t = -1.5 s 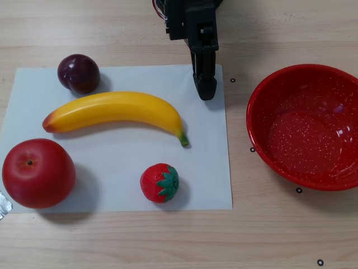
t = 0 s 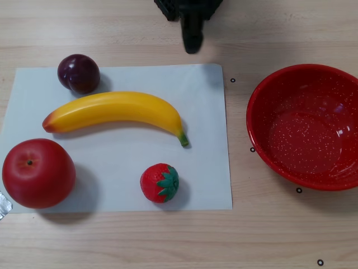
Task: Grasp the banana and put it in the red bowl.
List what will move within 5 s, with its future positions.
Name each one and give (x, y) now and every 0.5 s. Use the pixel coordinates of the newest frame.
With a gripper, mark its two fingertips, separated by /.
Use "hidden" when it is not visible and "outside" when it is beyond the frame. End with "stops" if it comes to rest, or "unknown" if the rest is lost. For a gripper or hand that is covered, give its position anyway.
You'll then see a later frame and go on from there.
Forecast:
yellow banana: (116, 110) (116, 110) (116, 110) (116, 110) (116, 110) (116, 110) (116, 110) (116, 111) (113, 106) (119, 97) (142, 98)
black robot gripper: (192, 53)/(192, 50) (161, 54)/(160, 51) (130, 56)/(127, 53) (118, 99)/(131, 43) (115, 127)/(124, 61) (119, 135)/(125, 72) (123, 144)/(127, 83) (122, 143)/(126, 91) (115, 129)/(122, 87) (121, 121)/(128, 78) (148, 124)/(149, 78)

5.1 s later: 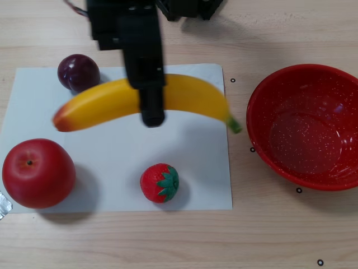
yellow banana: (147, 98) (252, 78) (315, 77) (315, 109) (315, 131) (316, 128) stops
black robot gripper: (153, 124)/(153, 78) (259, 103)/(235, 64) (322, 99)/(287, 66) (331, 111)/(290, 79) (341, 93)/(302, 69) (308, 76)/(298, 70) (252, 98)/(248, 95) (219, 117)/(217, 114) (204, 113)/(204, 110) (205, 112)/(204, 110) (208, 138)/(207, 134)

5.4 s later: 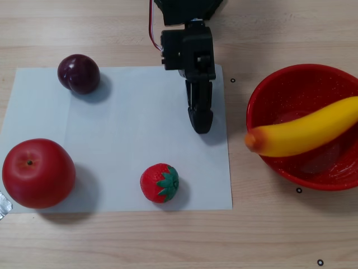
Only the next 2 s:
black robot gripper: (202, 132)/(201, 129) (201, 116)/(200, 113) (200, 99)/(199, 97) stops

